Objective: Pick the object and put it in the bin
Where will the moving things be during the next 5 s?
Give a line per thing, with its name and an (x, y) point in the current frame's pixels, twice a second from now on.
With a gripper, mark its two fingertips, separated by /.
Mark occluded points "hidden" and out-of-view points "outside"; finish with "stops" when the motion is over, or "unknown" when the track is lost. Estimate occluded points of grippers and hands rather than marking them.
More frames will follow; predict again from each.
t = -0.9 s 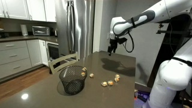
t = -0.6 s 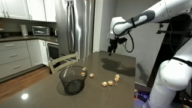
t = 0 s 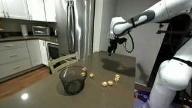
small orange and white ball: (92, 76) (92, 76) (92, 76) (92, 76) (92, 76) (92, 76) (92, 76) (92, 76) (92, 76) (92, 74) (93, 70)
gripper: (114, 53)/(110, 56) (110, 56)/(107, 59) (109, 60)/(108, 64) (104, 64)/(104, 69) (99, 67)/(100, 72) (97, 70)/(99, 76) (93, 70)/(94, 76) (91, 70)/(92, 76) (92, 74)/(93, 78) (92, 75)/(92, 77) (93, 71)/(93, 73)

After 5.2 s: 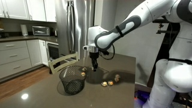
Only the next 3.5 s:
small orange and white ball: (94, 69) (95, 65) (93, 63) (91, 64) (88, 66) (82, 65) (79, 71) (80, 78)
gripper: (94, 69)/(95, 71) (95, 65)/(96, 67) (93, 63)/(94, 65) (91, 65)/(93, 68) (88, 67)/(90, 69) (82, 66)/(84, 68) (77, 64)/(78, 66) (78, 61)/(80, 67)

